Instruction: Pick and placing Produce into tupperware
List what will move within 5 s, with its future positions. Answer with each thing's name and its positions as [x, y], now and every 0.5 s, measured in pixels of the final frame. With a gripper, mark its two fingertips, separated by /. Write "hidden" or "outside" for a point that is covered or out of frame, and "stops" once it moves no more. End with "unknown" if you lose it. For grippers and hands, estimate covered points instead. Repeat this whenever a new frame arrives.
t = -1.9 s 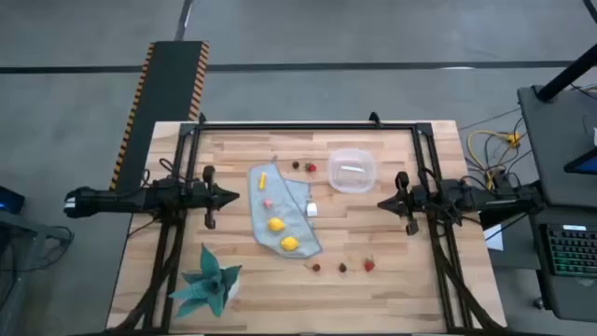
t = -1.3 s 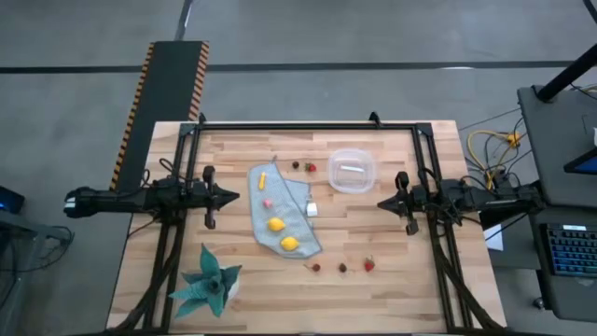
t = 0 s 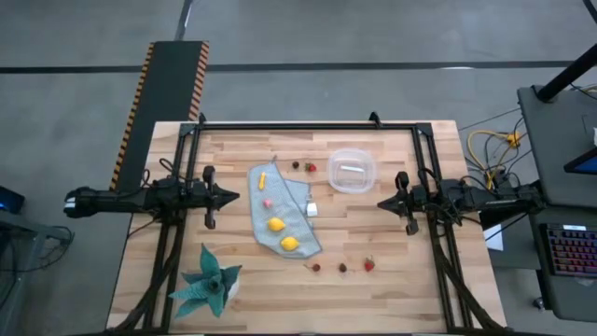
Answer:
robot's right gripper: [377, 205]/[377, 205] [377, 205]/[377, 205] [377, 205]/[377, 205] [377, 205]/[377, 205] [377, 205]/[377, 205] [377, 205]/[377, 205] [379, 206]/[378, 203] [396, 213]/[388, 198] [382, 224]/[379, 210] [378, 247]/[380, 235] [371, 249]/[380, 241]

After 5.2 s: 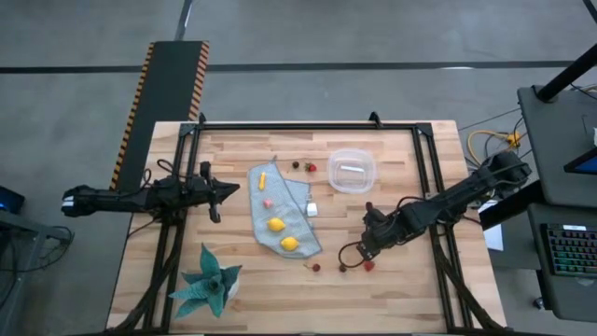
robot's right gripper: [368, 248]/[377, 241] [372, 254]/[383, 248] [366, 257]/[378, 252] [367, 256]/[378, 251] [371, 255]/[378, 251] [373, 261]/[378, 255] [381, 267]/[381, 259] [380, 264]/[379, 257] stops

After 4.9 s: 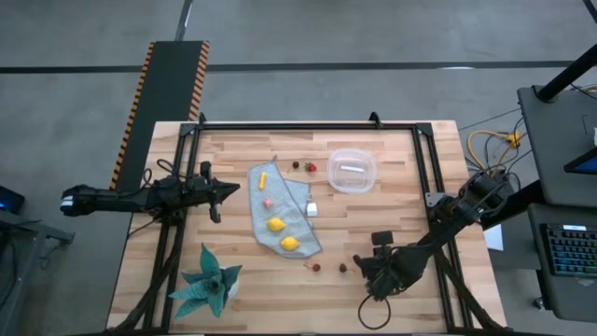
red strawberry: hidden hidden [356, 261] [351, 239] [347, 216] [349, 208] [352, 194] [356, 174] [360, 154] [357, 153] hidden
robot's right gripper: [377, 264]/[376, 257] [376, 262]/[376, 261] [376, 262]/[376, 262] [359, 248]/[359, 248] [354, 216]/[354, 216] [357, 207]/[357, 207] [357, 207]/[357, 207] [361, 184]/[361, 184] [367, 160]/[367, 160] [366, 158]/[366, 158] [361, 167]/[361, 167]

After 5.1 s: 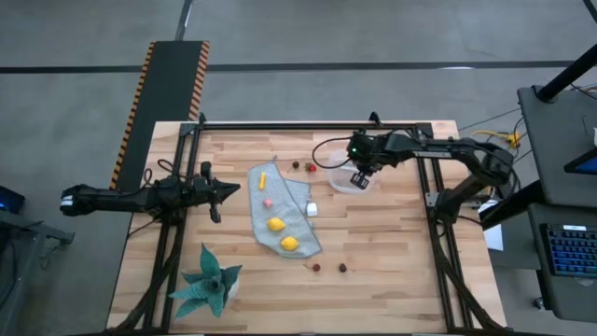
robot's right gripper: [361, 168]/[361, 168] [362, 168]/[362, 168] [363, 166]/[363, 166] [363, 166]/[363, 166] [361, 167]/[364, 164] [357, 161]/[360, 157] [359, 183]/[360, 178] [366, 210]/[365, 204] [358, 223]/[356, 213] [361, 250]/[359, 234] [356, 271]/[355, 254]

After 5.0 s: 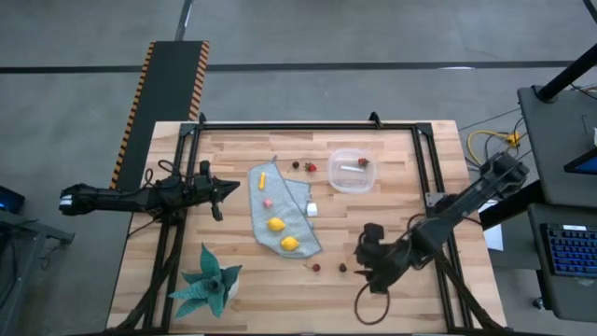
robot's right gripper: [356, 271]/[355, 254] [344, 277]/[345, 262] [342, 275]/[343, 260] [342, 273]/[344, 259] [342, 272]/[343, 260] [342, 269]/[343, 263] [343, 268]/[343, 263] [343, 268]/[344, 263] [344, 267]/[345, 263] [345, 260]/[345, 256] [347, 254]/[347, 254]

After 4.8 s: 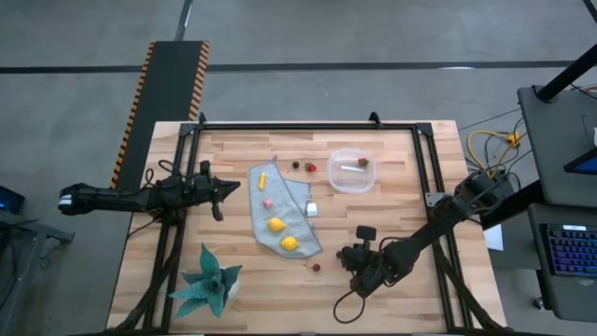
robot's right gripper: [347, 255]/[347, 253] [346, 256]/[346, 254] [342, 265]/[341, 251] [344, 261]/[342, 247] [341, 262]/[340, 248] [341, 261]/[340, 252] [341, 258]/[341, 254] [341, 258]/[340, 254] [340, 253]/[340, 249] [343, 220]/[344, 216] [350, 173]/[351, 169]

